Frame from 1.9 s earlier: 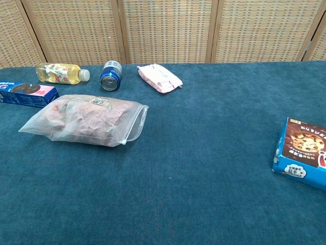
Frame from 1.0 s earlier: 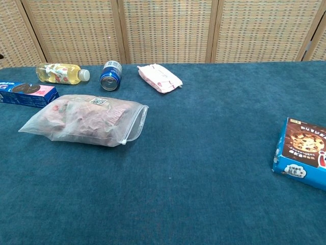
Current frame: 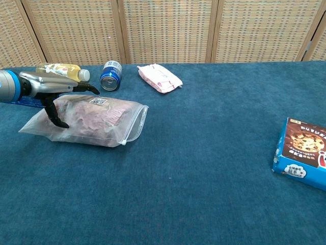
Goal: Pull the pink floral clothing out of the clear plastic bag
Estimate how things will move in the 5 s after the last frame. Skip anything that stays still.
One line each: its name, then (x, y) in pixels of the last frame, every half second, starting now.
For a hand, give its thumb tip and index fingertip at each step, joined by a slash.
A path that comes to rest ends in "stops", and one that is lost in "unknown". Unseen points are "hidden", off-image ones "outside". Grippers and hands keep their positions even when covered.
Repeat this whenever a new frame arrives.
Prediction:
clear plastic zip bag: (88, 120) (81, 125) (94, 100) (137, 65) (174, 48) (192, 36) (205, 39) (210, 39) (217, 38) (222, 36) (225, 35)
pink floral clothing: (86, 119) (81, 124) (94, 98) (135, 64) (173, 46) (190, 34) (203, 37) (209, 37) (215, 36) (220, 34) (223, 32)
left robot hand: (68, 127)/(99, 93) (72, 132)/(91, 112) (86, 108)/(97, 86) (124, 80)/(131, 50) (159, 65)/(166, 32) (175, 52)/(180, 16) (188, 55)/(192, 19) (193, 55)/(197, 19) (199, 55)/(203, 20) (204, 54)/(208, 18) (208, 54)/(211, 17)

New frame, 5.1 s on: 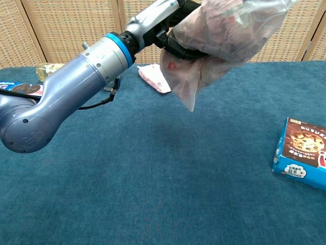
clear plastic zip bag: (225, 35) (222, 33) (228, 44) (257, 74) (237, 65) (228, 70) (217, 72) (212, 75) (212, 76) (209, 76) (209, 74)
pink floral clothing: (224, 32) (223, 30) (231, 38) (259, 64) (239, 57) (229, 61) (219, 62) (214, 65) (214, 65) (212, 65) (212, 64)
left robot hand: (209, 54)/(212, 17) (202, 51)/(210, 10) (183, 48)/(192, 2) (149, 44)/(155, 0) (136, 78)/(153, 44) (140, 98)/(159, 72) (153, 103)/(169, 83) (157, 112)/(169, 98) (159, 116)/(166, 107) (156, 114)/(162, 107) (153, 109)/(159, 101)

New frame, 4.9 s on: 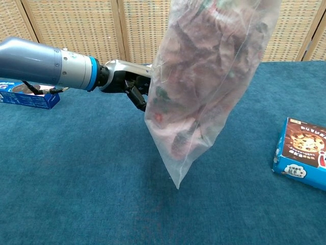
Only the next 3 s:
clear plastic zip bag: (207, 76) (214, 66) (159, 78) (76, 102) (49, 105) (27, 107) (18, 107)
pink floral clothing: (210, 65) (218, 57) (191, 62) (209, 78) (209, 93) (211, 104) (214, 106)
left robot hand: (154, 113)/(160, 106) (149, 92)/(157, 83) (89, 75)/(94, 64) (20, 78)/(24, 69) outside outside outside
right robot hand: outside outside (261, 23)/(265, 7) (297, 46)/(304, 32) outside outside outside

